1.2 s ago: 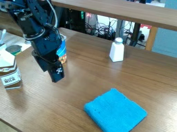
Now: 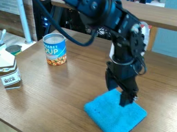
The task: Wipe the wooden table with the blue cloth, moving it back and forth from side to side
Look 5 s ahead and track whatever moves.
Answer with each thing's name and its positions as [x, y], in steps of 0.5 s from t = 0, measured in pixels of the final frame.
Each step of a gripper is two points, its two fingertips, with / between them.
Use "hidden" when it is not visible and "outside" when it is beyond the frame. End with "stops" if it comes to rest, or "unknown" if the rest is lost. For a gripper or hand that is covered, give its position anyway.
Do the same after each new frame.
blue cloth: [115, 112] [115, 112] [110, 111] [98, 105] [72, 91] [57, 86] [60, 85] [105, 92] [151, 106] [131, 108] [111, 111]
black robot gripper: [123, 105]/[111, 89] [126, 117]/[114, 100] [121, 120]/[109, 102] [108, 111]/[97, 96] [82, 95]/[70, 83] [67, 89]/[56, 79] [70, 87]/[59, 78] [115, 97]/[104, 84] [162, 114]/[151, 98] [142, 115]/[130, 100] [122, 117]/[109, 101]

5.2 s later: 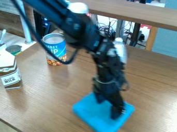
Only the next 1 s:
blue cloth: [103, 112] [71, 101] [51, 95]
black robot gripper: [115, 118]/[100, 102] [82, 105]/[68, 93] [62, 98]/[50, 89]

